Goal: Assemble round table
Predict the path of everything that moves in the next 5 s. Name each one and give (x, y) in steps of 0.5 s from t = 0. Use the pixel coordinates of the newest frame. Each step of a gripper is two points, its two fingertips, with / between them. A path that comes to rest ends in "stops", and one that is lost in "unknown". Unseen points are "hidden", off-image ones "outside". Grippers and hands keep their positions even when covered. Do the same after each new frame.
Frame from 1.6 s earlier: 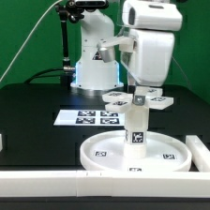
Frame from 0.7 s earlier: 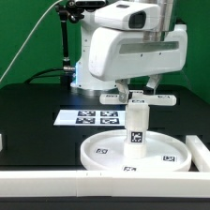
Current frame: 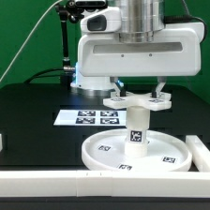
gripper: (126, 100)/(151, 100) (128, 99)/(152, 101) (132, 100)/(148, 104) (137, 100)/(144, 106) (140, 99)/(143, 107) (143, 84)/(148, 92) (143, 88)/(165, 95) (138, 89)/(172, 91) (138, 88)/(177, 84) (137, 90)/(170, 83) (141, 92)/(161, 82)

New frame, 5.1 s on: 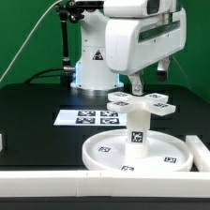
gripper: (142, 92)/(159, 82) (148, 97)/(145, 87) (141, 106)/(136, 94) (140, 108)/(136, 97) (139, 107)/(137, 98) (132, 106)/(143, 98) (131, 104)/(149, 100) (128, 103)/(152, 100) (128, 101)/(153, 102) (130, 100)/(152, 102) (135, 101)/(148, 104)

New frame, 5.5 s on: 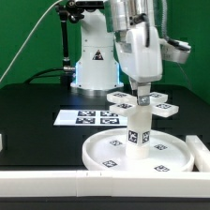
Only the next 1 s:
gripper: (138, 100)/(144, 104) (144, 101)/(139, 105) (146, 89)/(139, 93)

